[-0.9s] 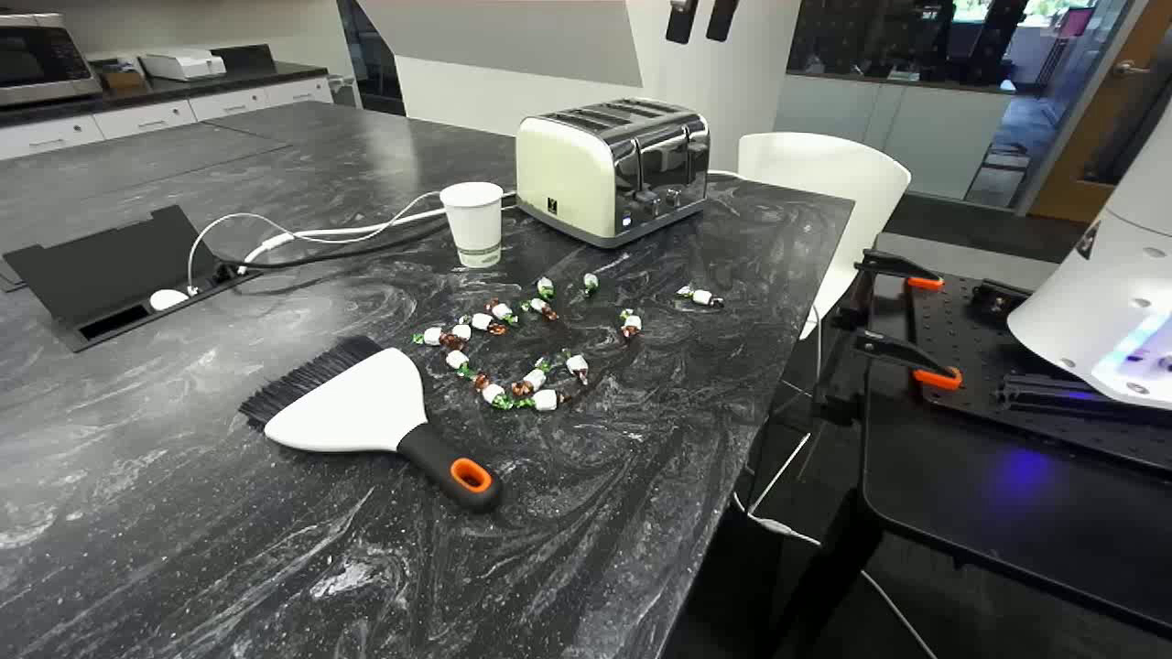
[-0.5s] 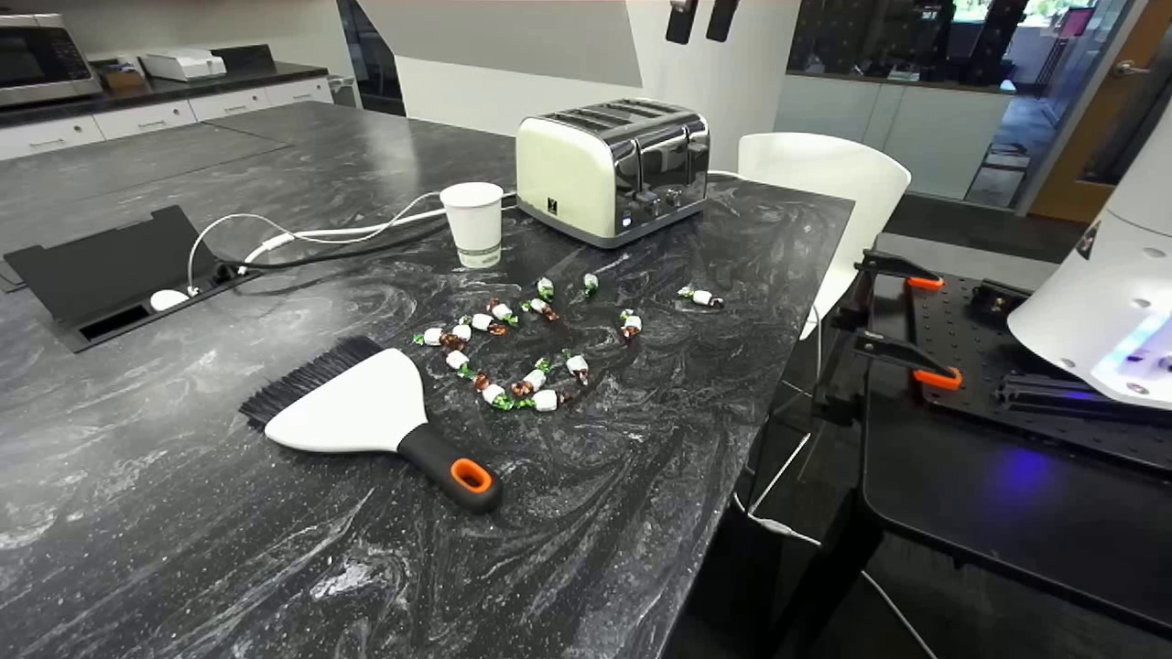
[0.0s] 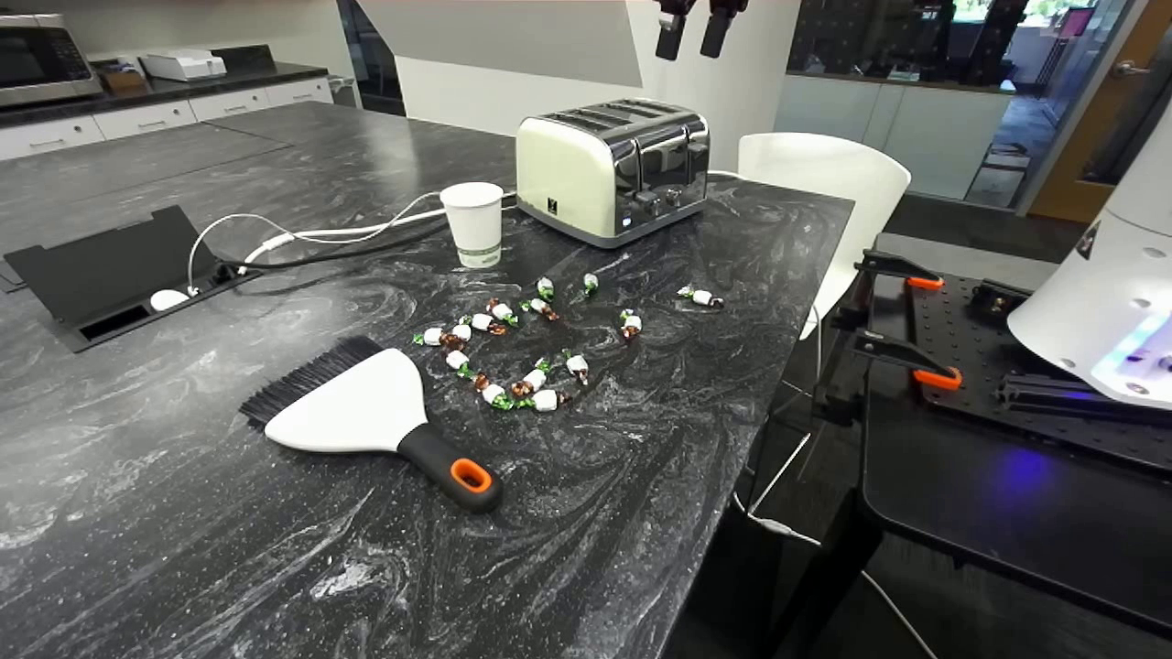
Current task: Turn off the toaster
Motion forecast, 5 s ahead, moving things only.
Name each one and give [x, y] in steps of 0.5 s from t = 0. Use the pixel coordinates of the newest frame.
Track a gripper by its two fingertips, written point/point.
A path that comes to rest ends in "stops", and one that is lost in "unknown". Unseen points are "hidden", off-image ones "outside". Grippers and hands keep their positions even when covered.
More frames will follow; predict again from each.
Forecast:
gripper: [706, 54]/[667, 56] [665, 117]/[643, 118] [688, 165]/[687, 166] [702, 191]/[701, 191] [700, 192]/[699, 192] [687, 204]/[687, 204] [667, 215]/[666, 215] [654, 225]/[653, 225] [649, 225]/[649, 225] [639, 227]/[639, 227] [634, 231]/[634, 230]

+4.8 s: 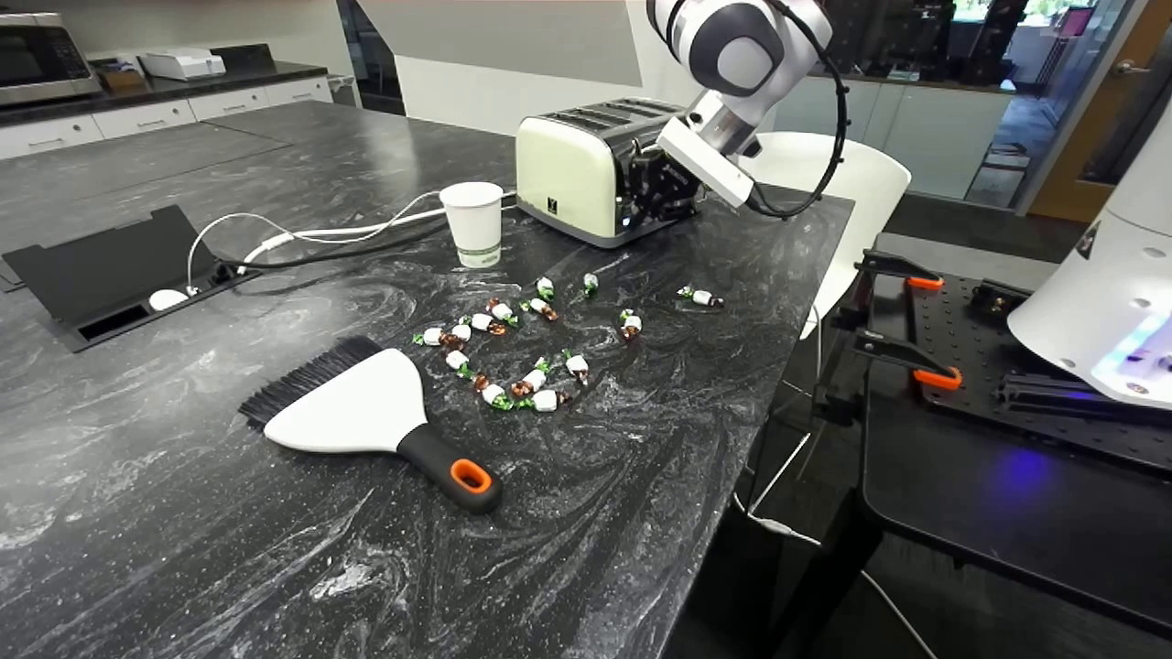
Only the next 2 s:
gripper: [636, 229]/[636, 228] [634, 230]/[634, 229] [645, 217]/[645, 217] [700, 188]/[700, 187] [723, 132]/[722, 132]

